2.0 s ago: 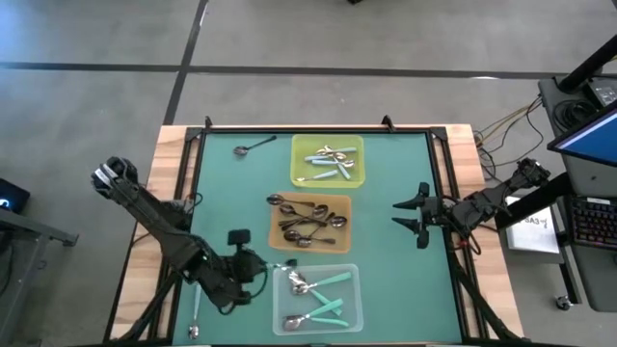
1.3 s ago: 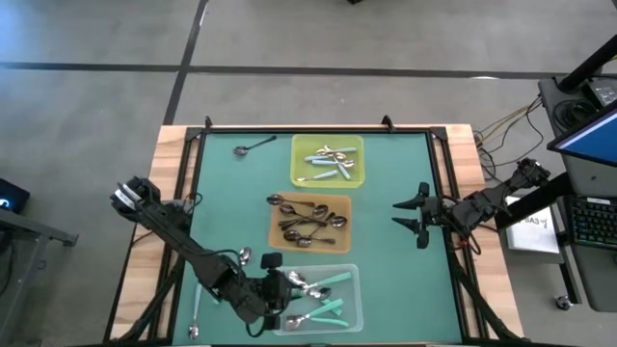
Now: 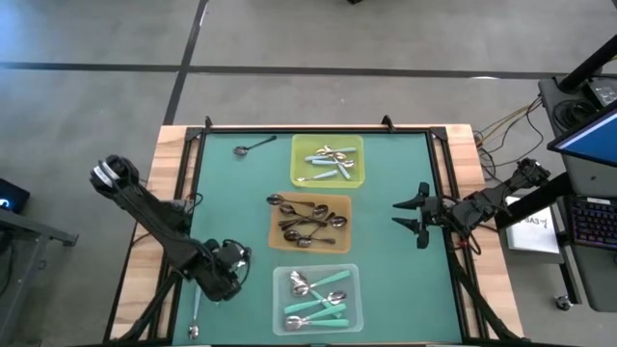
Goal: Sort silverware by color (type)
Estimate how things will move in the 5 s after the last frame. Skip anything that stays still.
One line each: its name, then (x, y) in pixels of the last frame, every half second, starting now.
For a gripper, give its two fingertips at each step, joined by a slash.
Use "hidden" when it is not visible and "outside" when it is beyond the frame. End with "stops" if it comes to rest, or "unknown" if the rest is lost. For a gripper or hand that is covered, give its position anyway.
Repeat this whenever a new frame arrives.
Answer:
green-handled spoon: (231, 276) hidden (238, 277) (252, 273) (288, 305) (310, 290) stops
robot's left gripper: (232, 270)/(237, 278) (233, 269)/(238, 277) (239, 269)/(240, 270) (258, 260)/(258, 261) (297, 302)/(297, 303) (303, 285)/(302, 297) (224, 269)/(231, 276) (197, 285)/(205, 290) (194, 297)/(203, 302) (196, 300)/(202, 305) (209, 301)/(211, 304)

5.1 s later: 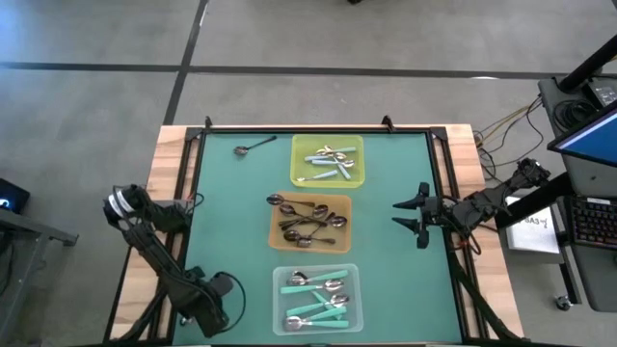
light blue-handled spoon: (201, 305) hidden hidden (224, 303) (225, 294) (245, 266) (280, 219) (310, 168) (321, 156) (326, 154) (326, 154)
robot's left gripper: (211, 300)/(213, 303) (227, 291)/(228, 294) (218, 291)/(222, 299) (225, 295)/(229, 303) (228, 296)/(228, 297) (247, 268)/(247, 269) (282, 218)/(282, 219) (315, 161)/(315, 162) (314, 141)/(318, 147) (257, 126)/(265, 132) (251, 131)/(256, 139)

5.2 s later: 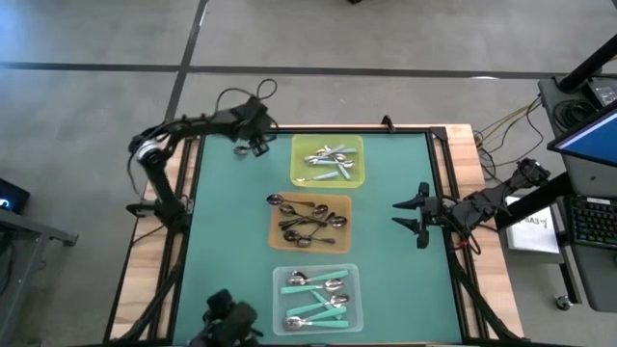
black metal spoon: (253, 147) (253, 147) (253, 147) (255, 148) (263, 155) (284, 179) (297, 213) (297, 223) stops
robot's left gripper: (255, 129)/(259, 137) (253, 139)/(257, 144) (252, 145)/(254, 148) (255, 152)/(255, 152) (259, 151)/(259, 151) (281, 175)/(281, 175) (295, 209)/(295, 209) (293, 224)/(294, 230) (280, 228)/(282, 233) (257, 231)/(258, 234) (255, 217)/(255, 222)

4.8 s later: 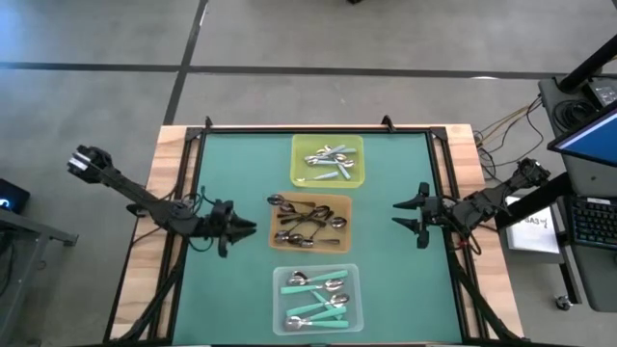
robot's left gripper: (256, 227)/(256, 231) (256, 217)/(256, 223) (253, 205)/(254, 209) (253, 205)/(254, 209) (254, 212)/(255, 216) (252, 211)/(253, 215) (245, 207)/(244, 211) (230, 171)/(230, 173) (233, 172)/(233, 175) (236, 174)/(236, 177) (239, 177)/(240, 179)

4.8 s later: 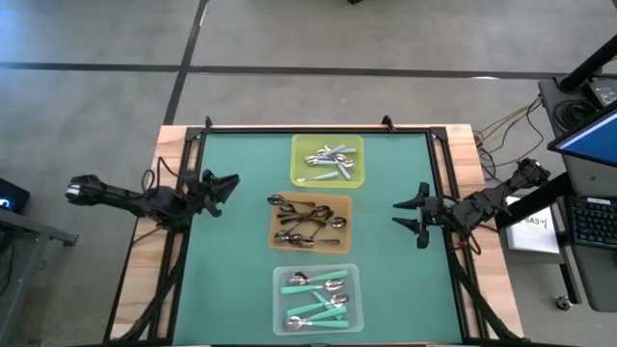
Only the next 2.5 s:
robot's left gripper: (238, 176)/(238, 178) (241, 178)/(242, 181) (244, 180)/(245, 183) (246, 182)/(247, 185) (248, 184)/(249, 187) (249, 186)/(251, 189)

